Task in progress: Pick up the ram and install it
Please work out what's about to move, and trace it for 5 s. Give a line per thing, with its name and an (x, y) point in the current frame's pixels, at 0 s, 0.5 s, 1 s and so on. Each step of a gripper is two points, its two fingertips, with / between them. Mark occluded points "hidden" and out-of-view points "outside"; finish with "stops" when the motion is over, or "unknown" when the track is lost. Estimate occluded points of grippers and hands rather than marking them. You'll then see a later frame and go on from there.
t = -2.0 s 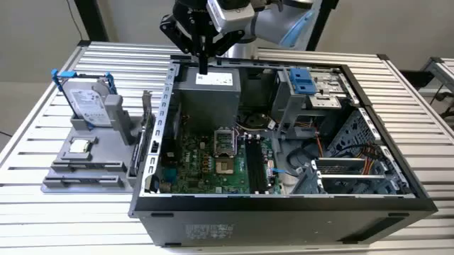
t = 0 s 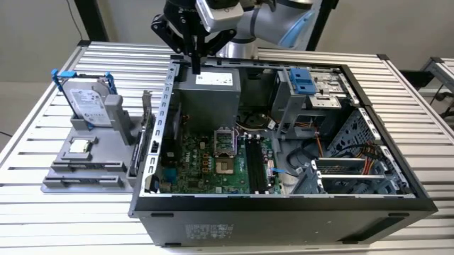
gripper: (198, 72)/(198, 72) (196, 72)/(196, 72) (195, 72)/(195, 72) (193, 72)/(193, 72) (192, 72)/(192, 72) (191, 72)/(191, 72) (191, 72)/(191, 72) (188, 72)/(188, 72) (184, 71)/(184, 71) (180, 71)/(180, 71) (175, 71)/(175, 71)

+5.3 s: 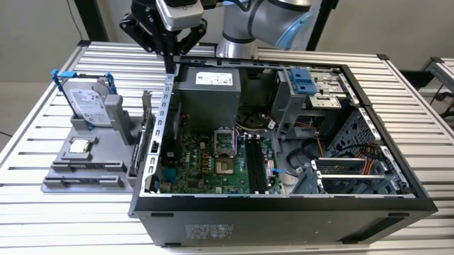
gripper: (173, 71)/(173, 71) (169, 71)/(169, 71) (164, 71)/(164, 71) (161, 71)/(161, 71) (156, 70)/(156, 70) (150, 70)/(150, 70) (141, 70)/(141, 70) (133, 70)/(133, 70) (125, 69)/(125, 69) (117, 69)/(117, 69) (109, 69)/(109, 69)

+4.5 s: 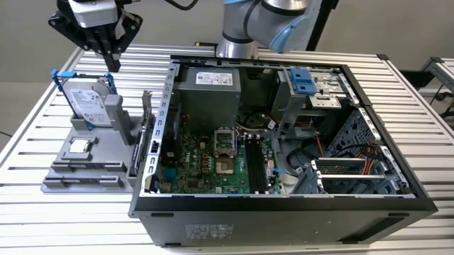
gripper: (117, 69)/(117, 69) (109, 69)/(109, 69) (100, 69)/(100, 69) (91, 68)/(91, 68) (82, 68)/(82, 68) (73, 68)/(73, 68) (72, 68)/(72, 68) (68, 72)/(68, 72) (62, 77)/(62, 77) (58, 84)/(58, 84) (53, 90)/(53, 90)

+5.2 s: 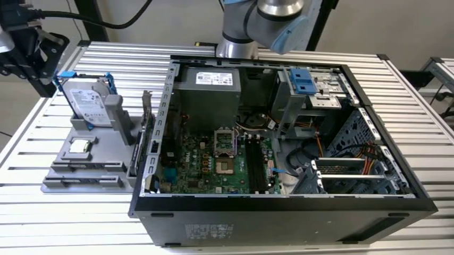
gripper: (51, 93)/(51, 93) (49, 98)/(49, 98) (48, 99)/(48, 99) (46, 101)/(46, 101) (45, 103)/(45, 103) stops

